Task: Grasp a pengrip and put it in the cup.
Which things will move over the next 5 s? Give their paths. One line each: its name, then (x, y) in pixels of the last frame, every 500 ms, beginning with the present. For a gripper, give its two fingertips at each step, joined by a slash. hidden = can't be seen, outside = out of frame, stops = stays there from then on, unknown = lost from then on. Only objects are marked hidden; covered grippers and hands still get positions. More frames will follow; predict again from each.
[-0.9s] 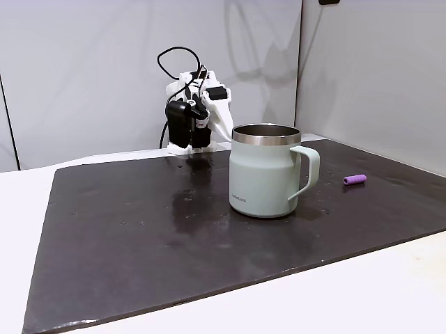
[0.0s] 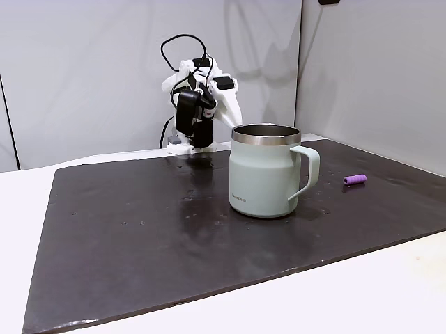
purple pen grip: (355, 180) (355, 180) (355, 180) (355, 180) (355, 180) (355, 180) (355, 180) (355, 179) (354, 127) (329, 91) (265, 83)
white robot gripper: (240, 129)/(238, 131) (256, 84)/(254, 88) (318, 69)/(300, 84) (335, 106)/(317, 116) (352, 143)/(333, 147) (365, 175)/(346, 173) (364, 183)/(349, 180) (355, 180)/(350, 179) (355, 128)/(349, 127) (329, 91)/(324, 92) (263, 83)/(261, 83)

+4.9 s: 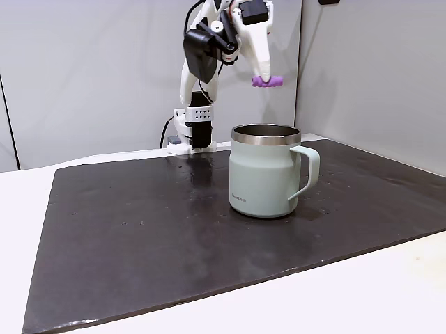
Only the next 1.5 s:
purple pen grip: (268, 81) (252, 88) hidden hidden
white robot gripper: (266, 81)/(264, 82) (250, 88)/(249, 87) (254, 78)/(252, 87) (259, 69)/(255, 88)

